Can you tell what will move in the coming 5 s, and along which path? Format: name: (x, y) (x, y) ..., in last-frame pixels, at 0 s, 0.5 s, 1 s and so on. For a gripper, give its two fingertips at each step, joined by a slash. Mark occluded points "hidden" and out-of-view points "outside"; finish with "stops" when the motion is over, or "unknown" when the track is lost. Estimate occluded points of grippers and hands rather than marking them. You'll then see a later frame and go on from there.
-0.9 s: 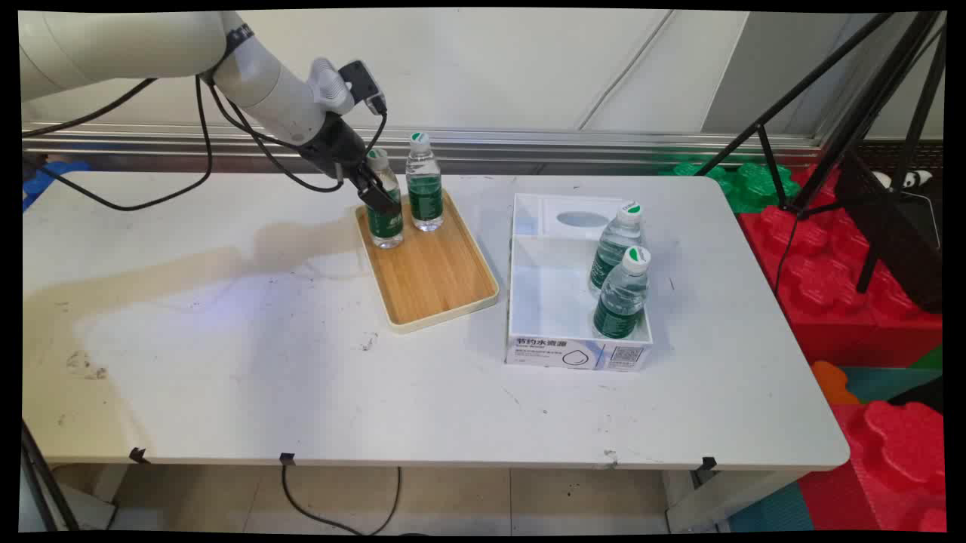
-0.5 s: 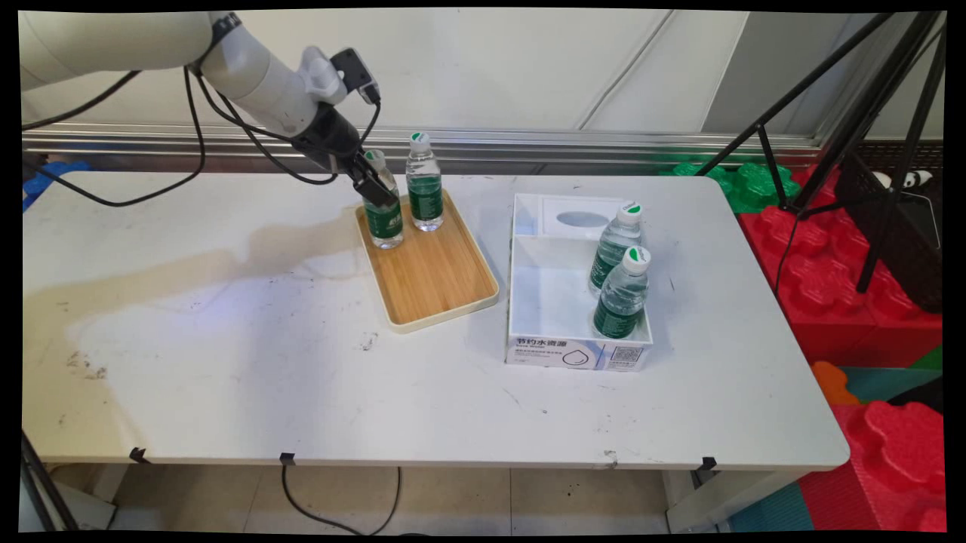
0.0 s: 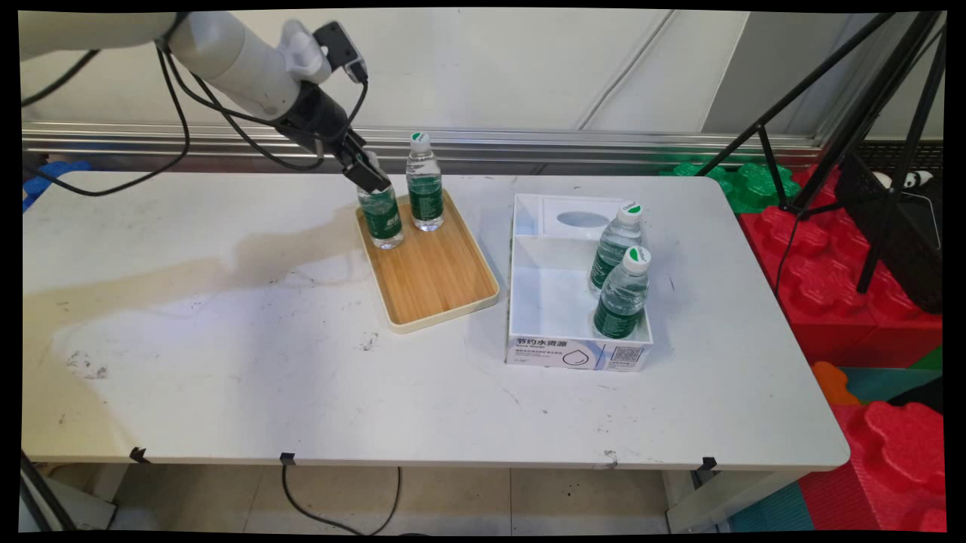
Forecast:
water bottle with green label: (622, 296) (622, 296) (622, 296) (622, 296) (622, 296) (622, 296) (622, 296) (624, 299) (624, 298) (620, 282) (610, 253)
black robot gripper: (379, 192)/(388, 173) (383, 190)/(396, 178) (429, 221)/(444, 208) (478, 254)/(495, 240) (543, 280)/(557, 263) (600, 301)/(611, 282) (634, 312)/(641, 289) (641, 318)/(644, 294) (646, 321)/(646, 297) (640, 303)/(640, 279) (625, 272)/(628, 250)

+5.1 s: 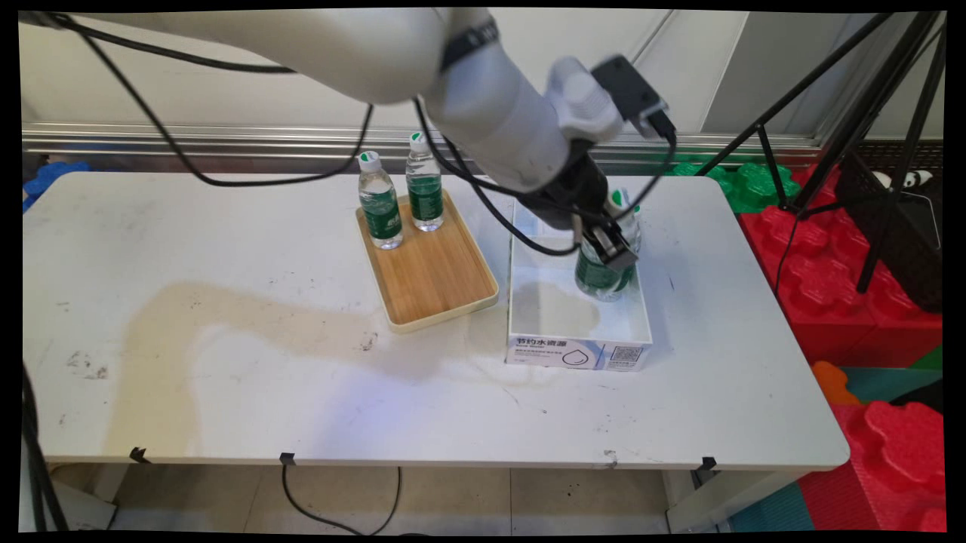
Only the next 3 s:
water bottle with green label: (608, 249) (562, 215) (498, 184) (464, 192) (451, 215) (451, 223) (451, 231)
black robot gripper: (623, 268)/(626, 246) (572, 238)/(579, 217) (510, 205)/(518, 186) (472, 208)/(480, 189) (459, 229)/(468, 209) (460, 235)/(469, 215) (462, 241)/(469, 220)

